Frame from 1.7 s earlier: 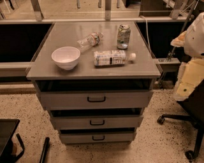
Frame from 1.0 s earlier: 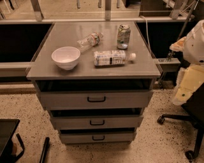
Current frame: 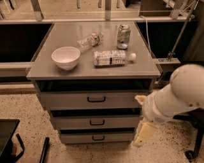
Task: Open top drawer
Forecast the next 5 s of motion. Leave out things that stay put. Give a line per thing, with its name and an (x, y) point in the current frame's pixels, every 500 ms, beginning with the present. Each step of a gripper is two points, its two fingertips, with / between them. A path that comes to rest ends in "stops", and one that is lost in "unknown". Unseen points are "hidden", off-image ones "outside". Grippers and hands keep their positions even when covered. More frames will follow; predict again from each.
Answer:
robot gripper: (135, 97)/(136, 146) (130, 104)/(126, 149) (124, 102)/(121, 143) (118, 97)/(117, 132) (118, 90)/(117, 126) (120, 82)/(119, 121) (120, 81)/(118, 120) (118, 84)/(115, 123) (116, 86)/(112, 124) (115, 85)/(111, 122) (114, 84)/(109, 120)

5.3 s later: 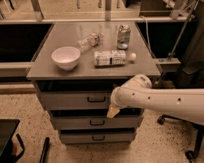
grey top drawer: (95, 96) (95, 96) (95, 97) (95, 98) (95, 98) (95, 100) (96, 102) stops
robot gripper: (114, 85)/(109, 117) (113, 87)/(109, 109) (113, 91)/(110, 104) (113, 91)/(110, 104) (113, 91)/(110, 104) (112, 97)/(110, 105) (112, 106)/(110, 111) (111, 127)/(110, 133) (109, 134)/(107, 141) (112, 129)/(104, 147) (119, 117)/(100, 162)

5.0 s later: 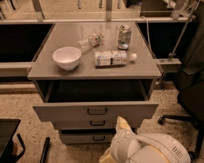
robot gripper: (119, 117)/(100, 162) (124, 110)/(103, 157) (127, 101)/(106, 148) (129, 93)/(109, 136) (130, 84)/(112, 125) (130, 88)/(113, 125) (128, 89)/(112, 124) (126, 91)/(112, 121) (124, 94)/(113, 117) (121, 98)/(114, 113) (120, 101)/(115, 114)

